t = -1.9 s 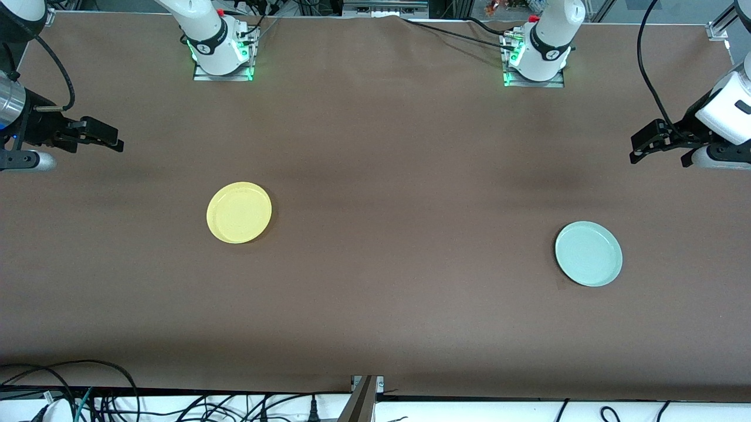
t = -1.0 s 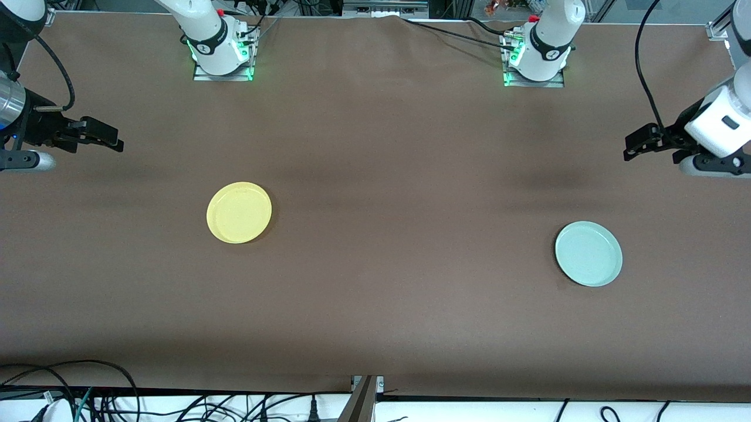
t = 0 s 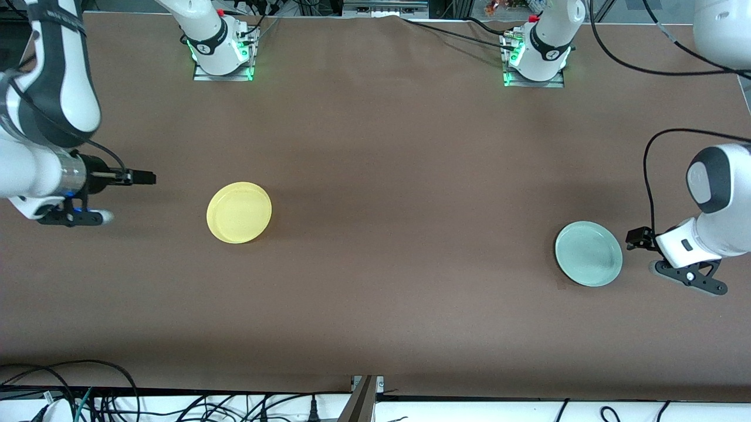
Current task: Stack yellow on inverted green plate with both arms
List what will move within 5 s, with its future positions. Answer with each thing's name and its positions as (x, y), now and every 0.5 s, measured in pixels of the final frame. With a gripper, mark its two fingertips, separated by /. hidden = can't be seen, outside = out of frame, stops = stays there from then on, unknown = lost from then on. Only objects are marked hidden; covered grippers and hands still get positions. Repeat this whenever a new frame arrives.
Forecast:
yellow plate: (239, 212) (239, 212) (239, 212) (239, 212) (239, 212) (240, 212) (242, 216) (246, 227) (247, 234) (245, 237) (244, 239)
pale green plate: (588, 253) (588, 253) (588, 253) (582, 255) (565, 253) (535, 244) (494, 230) (444, 213) (414, 202) (400, 196) (388, 194)
robot's left gripper: (630, 246)/(669, 261) (621, 254)/(652, 270) (612, 260)/(630, 270) (619, 268)/(620, 269) (602, 274)/(603, 275) (562, 266)/(563, 267) (503, 236)/(504, 236) (447, 206)/(447, 206) (431, 193)/(432, 193) (417, 180)/(417, 180) (371, 183)/(387, 187)
robot's right gripper: (115, 177)/(152, 178) (154, 195)/(189, 194) (182, 203)/(212, 203) (190, 204)/(218, 204) (199, 208)/(217, 207) (210, 211)/(213, 211) (210, 215)/(211, 215) (213, 225)/(214, 225) (216, 229)/(216, 229) stops

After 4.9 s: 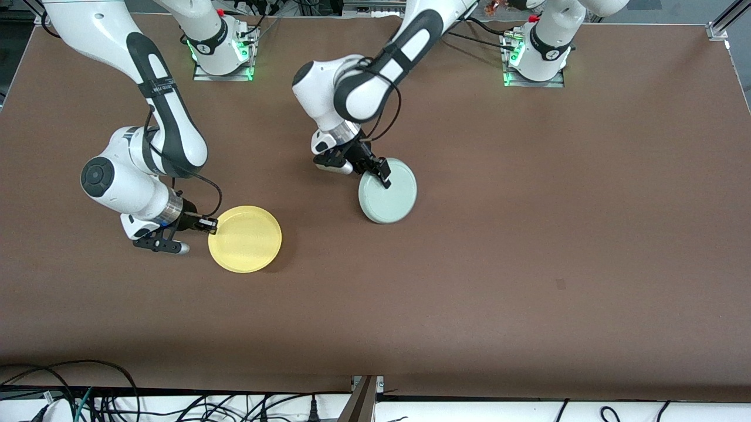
yellow plate: (244, 239) (243, 240) (248, 244) (310, 229) (357, 211) (396, 196) (394, 199) stops
pale green plate: (387, 191) (395, 209) stops
robot's left gripper: (375, 182)/(388, 185) (355, 193)/(384, 198) (399, 218)/(435, 218) (489, 222)/(533, 227) (608, 192)/(659, 204) (655, 154)/(707, 162) (638, 152)/(689, 160) (621, 143)/(672, 151) (632, 145)/(684, 151) stops
robot's right gripper: (213, 231)/(213, 231) (211, 232)/(212, 233) (216, 235)/(217, 235) (279, 221)/(280, 221) (348, 197)/(349, 197) (368, 188)/(369, 188) (366, 190)/(366, 190) (364, 192)/(368, 194) (347, 192)/(370, 198) (285, 191)/(313, 200) (186, 180)/(219, 193)

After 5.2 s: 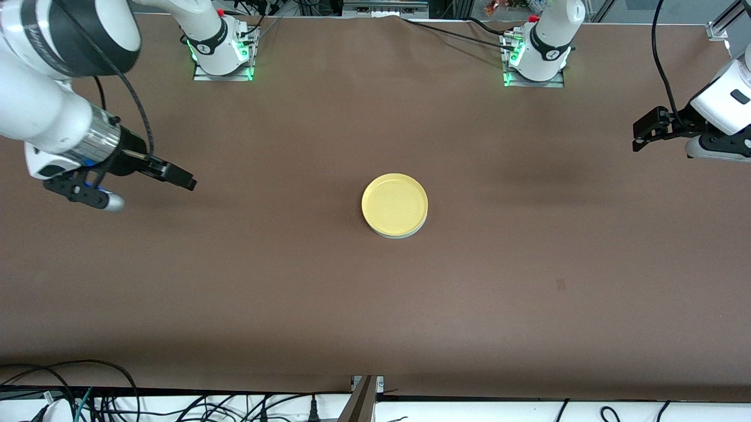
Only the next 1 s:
robot's right gripper: (156, 173)/(191, 186) (94, 136)/(138, 142) (97, 119)/(145, 119)

